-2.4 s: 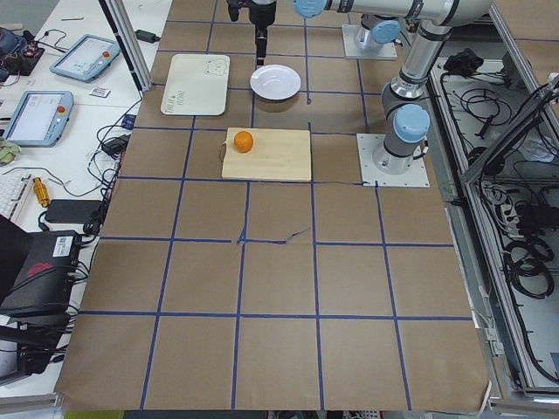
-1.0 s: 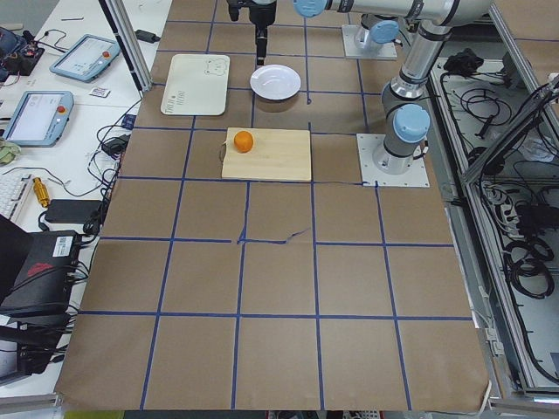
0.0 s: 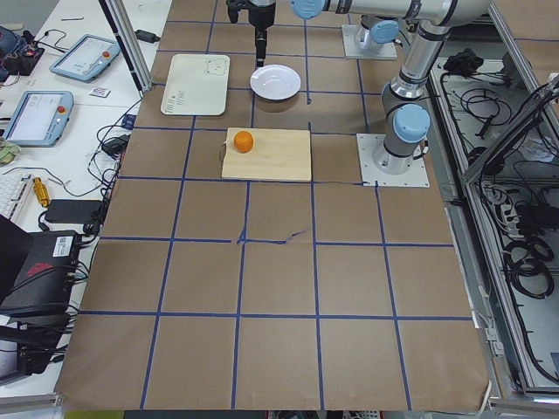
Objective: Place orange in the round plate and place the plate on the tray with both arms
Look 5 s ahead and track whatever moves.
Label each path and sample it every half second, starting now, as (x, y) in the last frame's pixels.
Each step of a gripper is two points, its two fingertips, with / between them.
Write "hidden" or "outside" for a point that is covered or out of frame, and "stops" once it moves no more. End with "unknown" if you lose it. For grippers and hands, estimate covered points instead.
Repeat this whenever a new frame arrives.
orange: (244, 141) (244, 141) (244, 141) (244, 141) (244, 141) (247, 133) (255, 113) (264, 94) (274, 78) stops
robot's left gripper: (261, 68)/(260, 51) (257, 78)/(258, 62) (253, 117)/(254, 103) (247, 142)/(248, 127) (241, 151)/(242, 135) (243, 151)/(244, 138) (249, 135)/(249, 122) (263, 105)/(262, 92) (274, 89)/(271, 78) (277, 93)/(273, 82) (267, 85)/(261, 71)

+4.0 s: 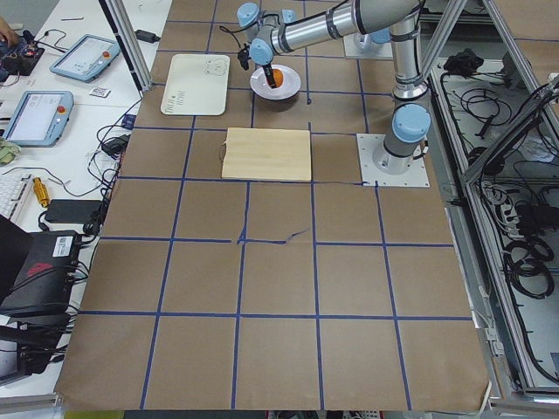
white round plate: (275, 82) (275, 82) (275, 82) (275, 82) (275, 82) (275, 82) (275, 82) (275, 83) (274, 82) (268, 80) (263, 78)
robot's left gripper: (274, 89)/(271, 78) (277, 93)/(273, 82) (267, 85)/(261, 71) (255, 80)/(251, 64) (256, 68)/(252, 52) (263, 58)/(259, 42) (264, 57)/(259, 40) (268, 55)/(264, 39) stops
robot's right gripper: outside outside outside (265, 29)/(267, 26) (278, 55)/(279, 53) (273, 70)/(277, 68) (273, 75)/(278, 73) (275, 77)/(279, 75) (276, 79)/(281, 77) (278, 81)/(279, 80) (270, 75)/(271, 75)

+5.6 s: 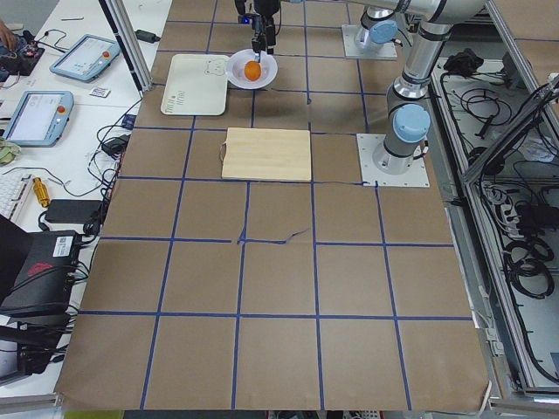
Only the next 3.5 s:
orange: (252, 71) (216, 66) (201, 73) (197, 80) stops
white round plate: (252, 69) (215, 65) (200, 72) (196, 78) stops
robot's right gripper: (254, 64)/(254, 64) (220, 61)/(221, 61) (209, 73)/(209, 73) (201, 68)/(206, 68) (203, 52)/(210, 47) (220, 26)/(224, 16) (244, 6)/outside outside

